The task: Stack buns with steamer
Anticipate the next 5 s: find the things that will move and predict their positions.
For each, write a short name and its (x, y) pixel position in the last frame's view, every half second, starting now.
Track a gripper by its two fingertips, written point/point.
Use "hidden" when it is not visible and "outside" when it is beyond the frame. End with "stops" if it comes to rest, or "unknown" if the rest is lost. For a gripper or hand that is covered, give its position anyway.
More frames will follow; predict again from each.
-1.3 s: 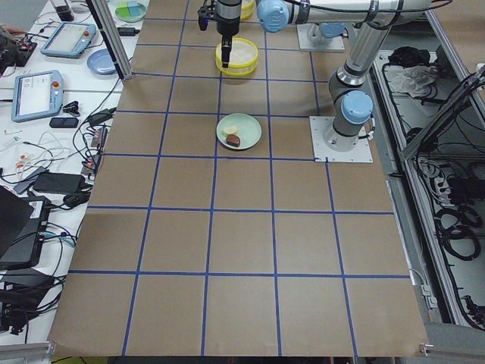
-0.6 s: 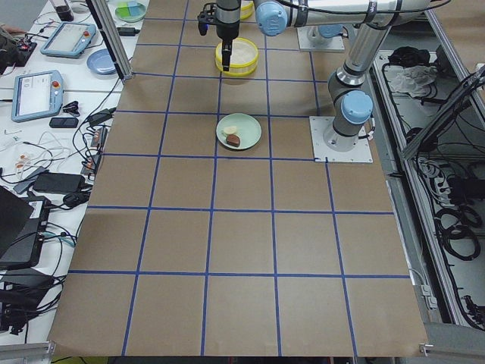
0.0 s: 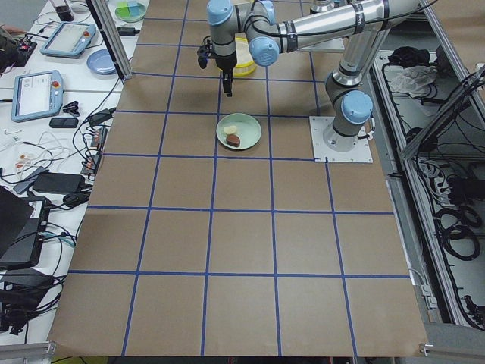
white bun: (230, 130) (230, 130) (230, 130) (230, 130) (228, 128) (227, 109) (227, 87) (228, 65) (231, 53) (235, 55) (238, 58)
left gripper: (229, 96)/(228, 92) (229, 108)/(230, 103) (228, 119)/(231, 115) (228, 130)/(233, 127) (227, 129)/(231, 125) (227, 109)/(231, 107) (227, 87)/(231, 85) (227, 65)/(231, 64) (229, 53)/(234, 52) (233, 55)/(239, 54) (233, 62)/(240, 62)

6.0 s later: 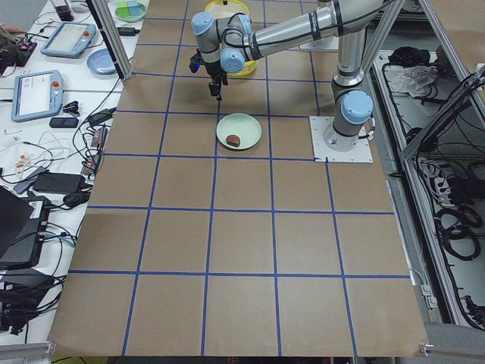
brown bun: (233, 140) (233, 140) (233, 140) (233, 140) (231, 131) (228, 117) (226, 102) (231, 82) (236, 61) (240, 42) hidden
yellow steamer tier: (227, 17) (230, 28) (234, 39) (235, 43) stops
left gripper: (212, 96)/(220, 100) (215, 115)/(223, 118) (218, 135)/(226, 136) (221, 140)/(230, 140) (220, 131)/(230, 131) (218, 117)/(227, 118) (217, 102)/(226, 103) (223, 82)/(232, 82) (230, 61)/(238, 62) (235, 43)/(244, 43) (232, 44)/(240, 45)
right gripper: (225, 5)/(225, 2) (228, 15)/(228, 13) (232, 26)/(231, 23) (233, 30)/(232, 27) (233, 30)/(233, 27) (233, 30)/(233, 26) (233, 29)/(233, 25) outside outside outside outside

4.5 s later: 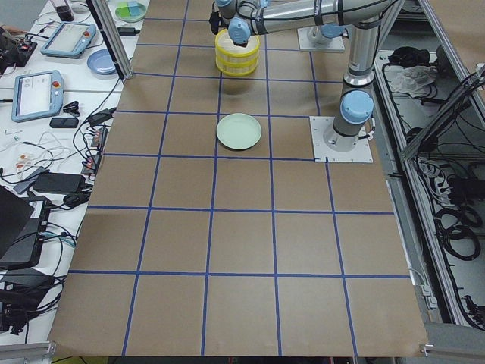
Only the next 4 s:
left gripper: (236, 42)/(244, 43) (233, 44)/(240, 45) (230, 46)/(237, 46) (227, 48)/(233, 48) (223, 54)/(228, 53) (218, 58)/(221, 55) (215, 60)/(216, 57) (223, 59)/(223, 55) (231, 57)/(231, 54)

